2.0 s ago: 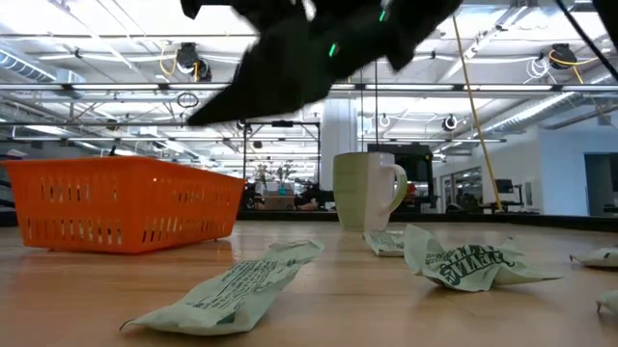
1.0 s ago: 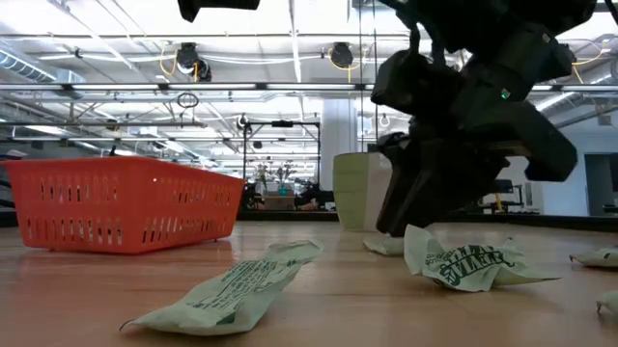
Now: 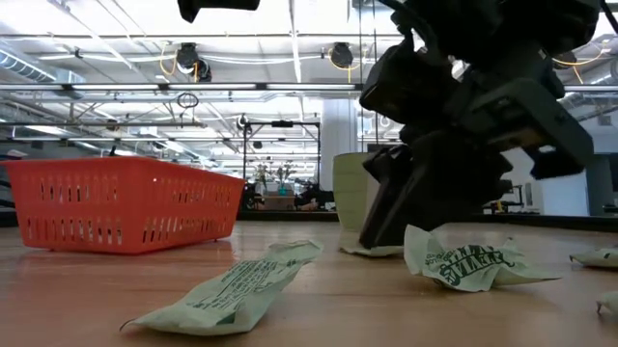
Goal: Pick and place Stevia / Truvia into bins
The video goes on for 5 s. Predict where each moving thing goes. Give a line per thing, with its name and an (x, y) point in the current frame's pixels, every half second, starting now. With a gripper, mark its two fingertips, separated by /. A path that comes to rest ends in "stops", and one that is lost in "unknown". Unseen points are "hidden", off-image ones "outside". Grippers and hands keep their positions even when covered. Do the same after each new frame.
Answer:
green sweetener packet: (374, 248) (361, 244) (357, 243) (335, 240) (296, 214) (234, 174) (193, 148) hidden hidden hidden hidden
robot's left gripper: (257, 6)/(257, 3) (256, 7)/(257, 4) (256, 8)/(256, 5) (256, 8)/(256, 5) (255, 9)/(256, 7) (258, 5)/(258, 2) outside (258, 4)/(258, 2) outside (282, 59)/(276, 53) (313, 195)/(269, 180)
robot's right gripper: (383, 266)/(370, 262) (365, 262)/(359, 258) (354, 251)/(340, 241) (345, 270)/(332, 260) (306, 236)/(305, 236) (225, 83)/(226, 83) (190, 151)/(194, 150) (246, 62)/(229, 76) (317, 38)/(275, 62) (389, 144)/(369, 146) (425, 92)/(403, 101)

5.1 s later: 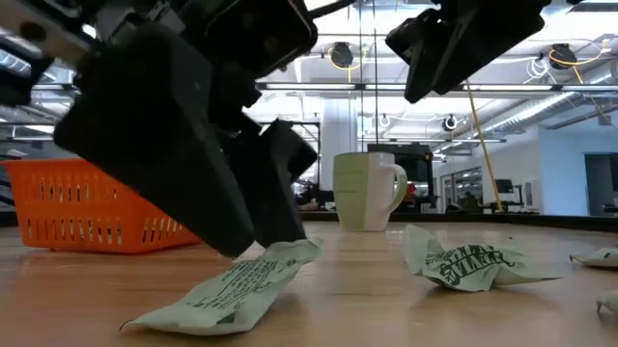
green sweetener packet: (232, 291) (231, 291) (230, 291) (267, 212) (190, 168) hidden hidden hidden hidden hidden hidden
crumpled green Stevia packet: (471, 263) (471, 263) (471, 263) (471, 263) (471, 263) (471, 263) (472, 263) (467, 261) (385, 180) (252, 101) hidden
robot's left gripper: (293, 232)/(236, 216) (287, 232)/(253, 221) (286, 233)/(254, 223) (284, 194)/(283, 194) (209, 113)/(209, 113) (160, 175)/(159, 175) (196, 167)/(187, 169) (199, 167)/(190, 169) (197, 167)/(186, 168) (218, 125)/(210, 129) (220, 96)/(217, 101)
robot's right gripper: (425, 92)/(403, 101) (427, 96)/(405, 104) (427, 96)/(405, 105) (427, 96)/(405, 105) (427, 96)/(405, 104) (445, 71)/(411, 95) (533, 202)/(442, 209) (492, 274)/(431, 267) (390, 202)/(387, 202) (270, 121)/(271, 121) (208, 174)/(209, 173)

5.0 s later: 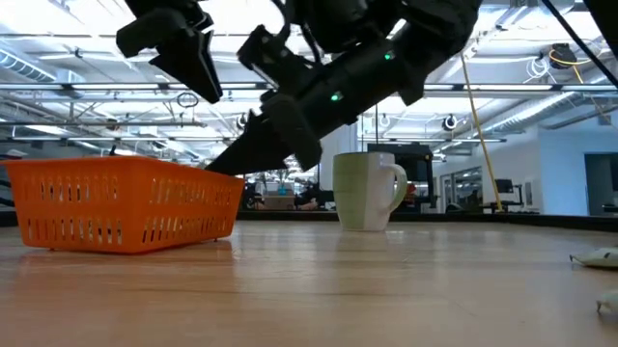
robot's right gripper: (208, 174)/(209, 173) (209, 146)/(210, 140) (501, 110)/(467, 116) outside outside (556, 226)/(548, 224) (244, 7)/(244, 8) (151, 121)/(155, 122) (243, 103)/(242, 104) (538, 51)/(511, 75) outside

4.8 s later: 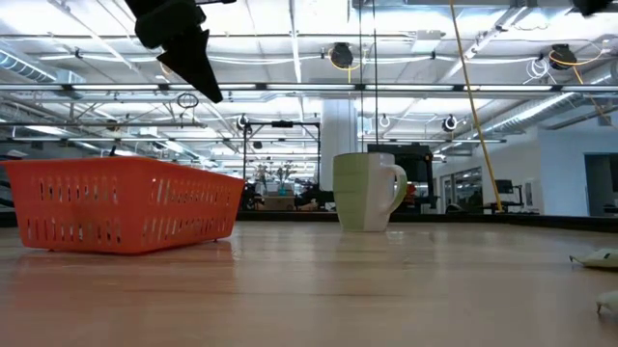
robot's left gripper: (219, 97)/(220, 100) (219, 98)/(220, 100) (219, 98)/(220, 100) (219, 98)/(220, 100) (219, 98)/(220, 100) (220, 96)/(221, 99) (227, 100)/(231, 101) stops
robot's right gripper: outside outside outside outside outside (418, 109)/(418, 109) (270, 112)/(270, 112) (213, 145)/(214, 145) (217, 137)/(220, 135) (463, 93)/(440, 105) (614, 207)/(553, 211)

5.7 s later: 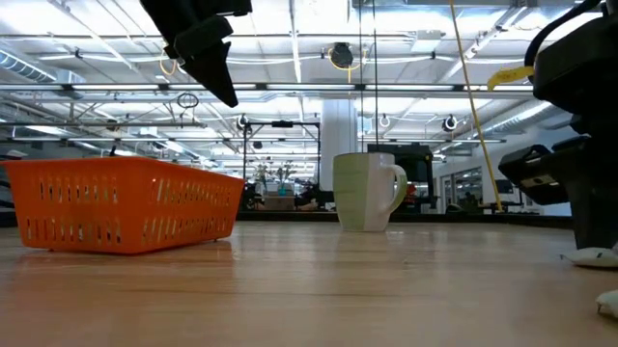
green sweetener packet: (595, 256) (423, 136) (293, 61) (186, 121) hidden hidden hidden hidden hidden hidden hidden
pale sweetener packet: hidden hidden hidden hidden hidden hidden hidden hidden hidden (453, 167) (218, 95)
robot's left gripper: (231, 102)/(235, 104) (231, 102)/(235, 104) (248, 89)/(253, 92) (244, 94)/(249, 97) (241, 98)/(245, 100) (239, 99)/(243, 101) (241, 98)/(246, 100) (241, 97)/(246, 100) (241, 97)/(247, 99) (242, 95)/(247, 98) (243, 92)/(248, 95)
robot's right gripper: outside/(584, 264) (417, 146)/(416, 146) (288, 61)/(288, 62) (178, 132)/(181, 131) (198, 125)/(203, 122) (455, 110)/(437, 123) outside outside outside (459, 171)/(459, 172) (223, 86)/(223, 87)

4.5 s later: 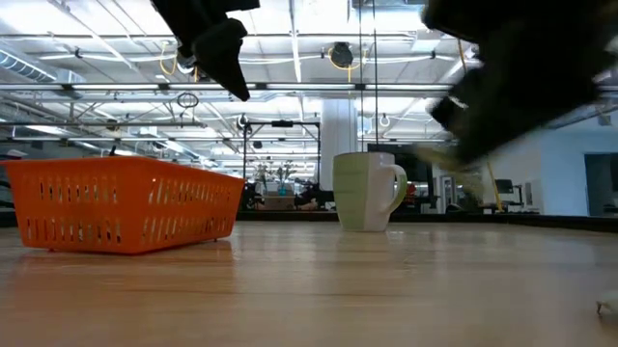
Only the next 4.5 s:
pale sweetener packet: (453, 167) (218, 95) (128, 128) hidden hidden hidden hidden hidden hidden hidden
green sweetener packet: (610, 303) (610, 303) (610, 303) (610, 303) (610, 303) (610, 303) (610, 303) (610, 303) (598, 300) (362, 211)
robot's right gripper: (459, 171)/(459, 172) (223, 86)/(223, 87) (133, 120)/(135, 122) (140, 132)/(149, 139) (305, 137)/(300, 148) outside/(616, 160) outside/(564, 217) outside/(592, 336) (614, 345)/(550, 330) (343, 225)/(342, 224)

